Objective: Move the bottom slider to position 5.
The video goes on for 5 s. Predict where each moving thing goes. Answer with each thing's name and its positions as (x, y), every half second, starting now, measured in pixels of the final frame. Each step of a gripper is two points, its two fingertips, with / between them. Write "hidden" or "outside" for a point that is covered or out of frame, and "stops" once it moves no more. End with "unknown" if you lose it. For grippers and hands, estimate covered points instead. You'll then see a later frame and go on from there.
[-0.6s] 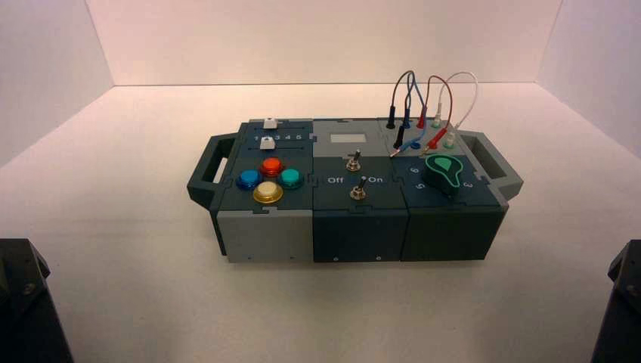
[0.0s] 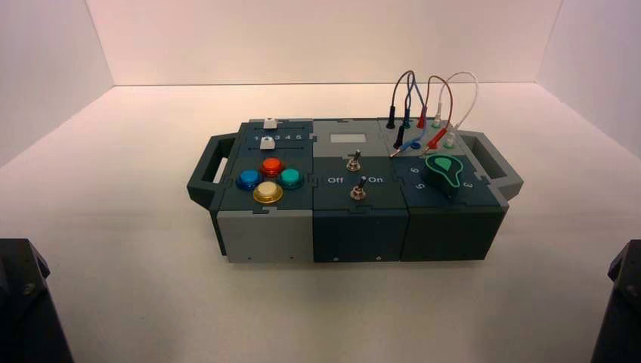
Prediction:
robot's left gripper: outside outside (179, 21)/(179, 21) (197, 56)/(197, 56) (214, 114)/(214, 114) (232, 114)/(232, 114) (239, 120)/(239, 120) (239, 121)/(239, 121) (240, 125)/(240, 125) (247, 133)/(247, 133) (257, 136)/(257, 136)
robot's right gripper: outside outside outside (466, 37)/(466, 37) (445, 67)/(446, 67) (439, 81)/(440, 81) (404, 76)/(405, 76) (385, 75)/(385, 75) (382, 71)/(382, 71) stops

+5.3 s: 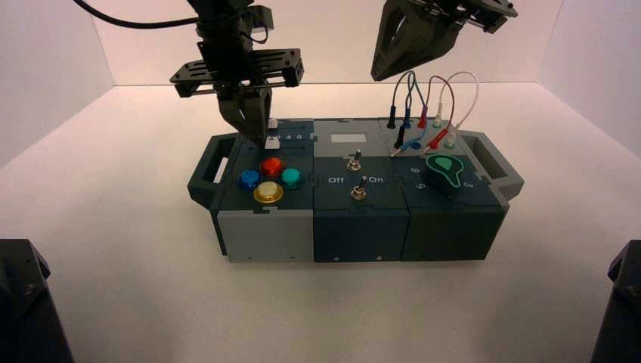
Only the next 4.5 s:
white slider knob: (272, 143) (282, 143) (292, 143) (296, 143) stops
robot's left gripper: (262, 137)/(262, 136) (273, 137)/(273, 137) (284, 137)/(284, 137) (288, 137)/(288, 137) (292, 139)/(292, 139) (291, 140)/(291, 140) (285, 138)/(286, 138) (281, 136)/(281, 136) (285, 140)/(285, 140) (292, 139)/(292, 139)
robot's right gripper: (382, 70)/(382, 70) (382, 71)/(382, 71) (382, 76)/(382, 76) (382, 82)/(383, 82) (383, 82)/(383, 82) (383, 83)/(384, 83) (385, 79)/(386, 79) stops

